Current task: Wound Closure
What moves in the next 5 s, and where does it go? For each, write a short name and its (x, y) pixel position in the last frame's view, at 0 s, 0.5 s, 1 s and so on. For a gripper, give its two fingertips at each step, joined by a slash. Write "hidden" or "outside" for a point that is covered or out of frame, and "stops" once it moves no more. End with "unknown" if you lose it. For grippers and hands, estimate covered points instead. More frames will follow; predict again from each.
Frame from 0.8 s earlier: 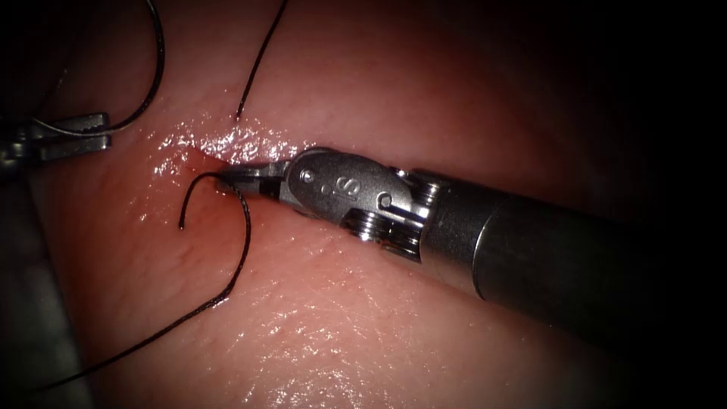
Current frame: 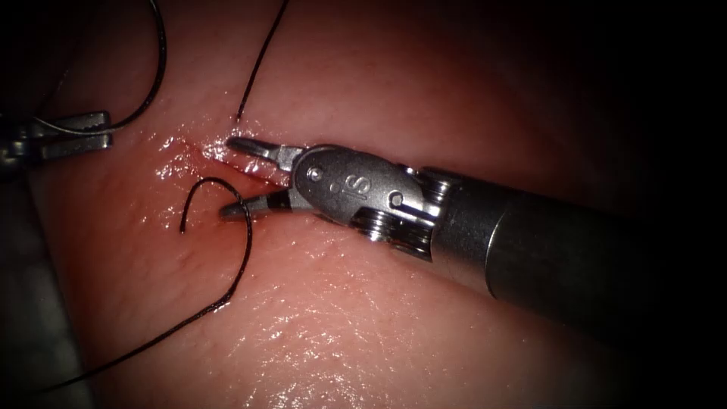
black suture thread: (241, 269) (240, 270) (240, 272) (240, 273) (240, 278) (193, 290) (141, 279) (122, 301) (87, 289) (76, 304) (88, 312)
right gripper: (228, 142)/(220, 212) (206, 159)/(200, 233) (190, 173)/(186, 247) (175, 182)/(176, 254) (171, 217)/(170, 229) (149, 274)/(149, 289) (64, 362)/(65, 375) outside (42, 357)/(45, 383) (119, 314)/(128, 393) (196, 273)/(197, 357)

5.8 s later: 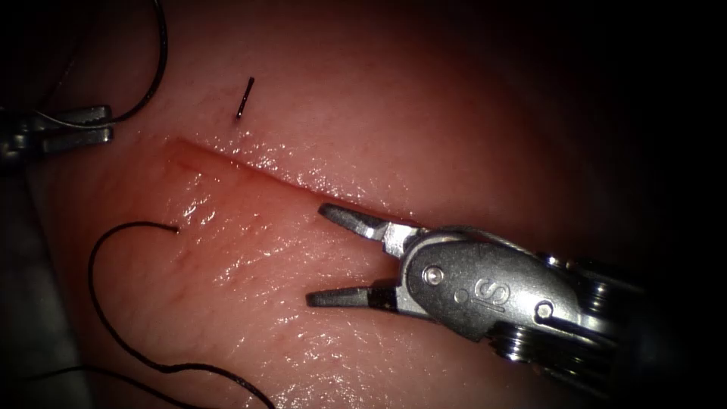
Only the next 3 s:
right gripper: (319, 209)/(307, 300) (306, 167)/(281, 240) (293, 125)/(256, 181) (281, 83)/(231, 122) (269, 82)/(221, 120) (249, 83)/(211, 113) (229, 88)/(213, 102)

